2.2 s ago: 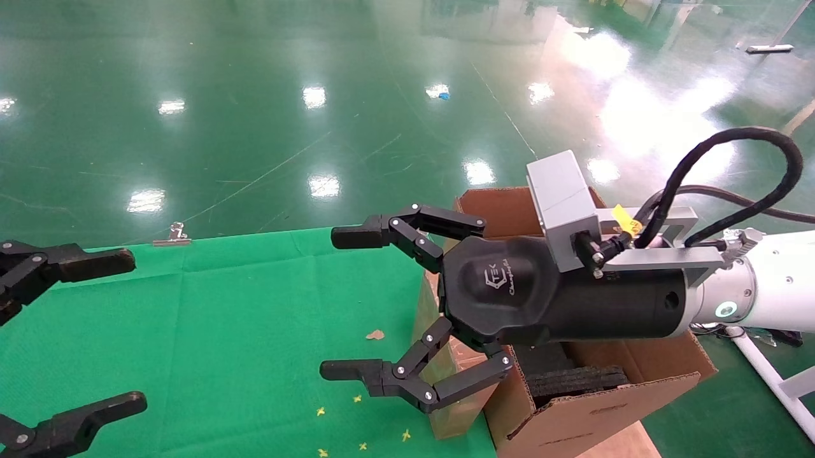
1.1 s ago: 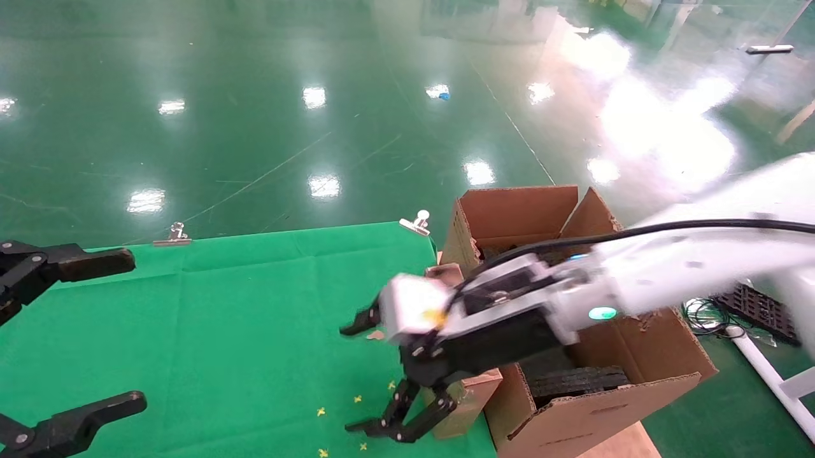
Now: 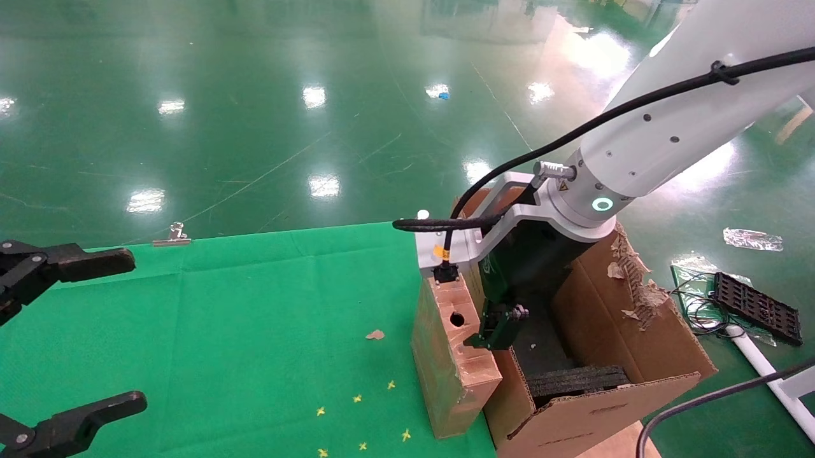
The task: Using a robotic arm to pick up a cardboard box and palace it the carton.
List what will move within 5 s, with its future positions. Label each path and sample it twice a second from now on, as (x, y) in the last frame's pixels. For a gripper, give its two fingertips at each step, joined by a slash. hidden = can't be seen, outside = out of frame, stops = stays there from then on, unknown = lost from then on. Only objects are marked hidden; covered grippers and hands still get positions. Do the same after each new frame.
small brown cardboard box: (455, 351) (455, 351) (456, 352) (456, 350) (456, 350) (455, 351) (440, 327) (422, 298) (514, 84) (604, 210) (619, 284)
robot's left gripper: outside/(29, 322) outside/(29, 322) outside/(29, 322) outside/(29, 322) outside/(29, 322) outside/(29, 322) (42, 456)/(37, 326) (61, 423)/(56, 342) (70, 391)/(69, 365) (71, 381)/(70, 374) (71, 389)/(69, 367)
robot's right gripper: (461, 344)/(450, 285) (468, 365)/(456, 306) (461, 361)/(455, 303) (450, 337)/(474, 293) (435, 354)/(470, 323) (440, 365)/(475, 334) (452, 373)/(479, 348) (429, 296)/(441, 285) (517, 143)/(525, 138) (606, 226)/(615, 224) (632, 283)/(642, 282)

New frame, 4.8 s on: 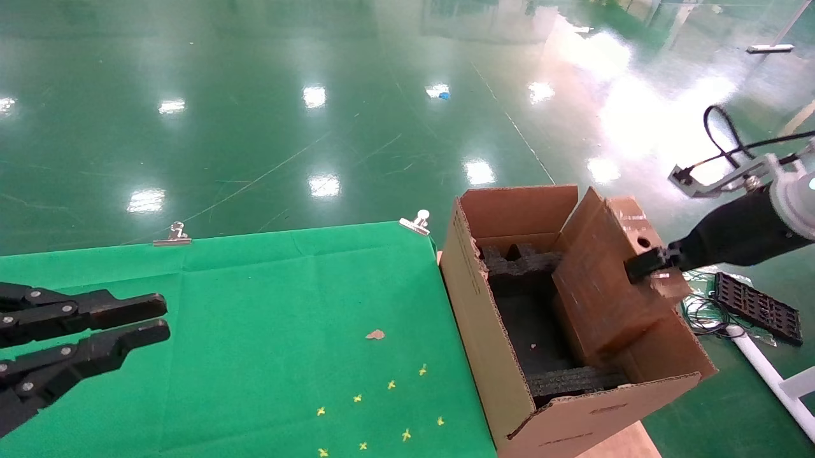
small brown cardboard box: (618, 280) (620, 290) (606, 304) (598, 308) (589, 314) (580, 324) (570, 328) stops
robot's left gripper: (71, 383)/(70, 372) (68, 404)/(65, 355) (51, 443)/(45, 332) outside/(31, 323) stops
robot's right gripper: (624, 270)/(633, 269) (630, 292)/(639, 290) (608, 310)/(617, 309) (593, 323)/(601, 322) (593, 322)/(603, 321) (586, 309)/(608, 305) (576, 218)/(611, 213) (562, 157)/(600, 148) (472, 186)/(502, 169) (402, 222)/(426, 192) (357, 277)/(373, 219)

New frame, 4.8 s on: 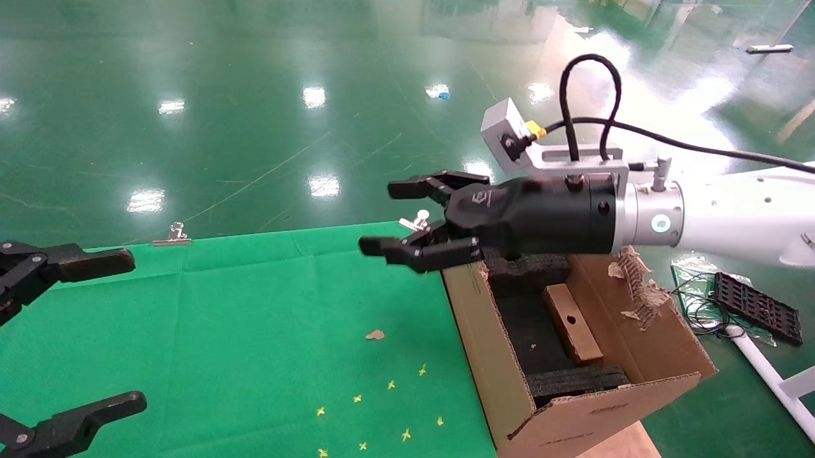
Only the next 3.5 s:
robot's right gripper: (372, 251)/(391, 206) (343, 331)/(352, 247) (339, 385)/(341, 275) (340, 374)/(343, 269) stops

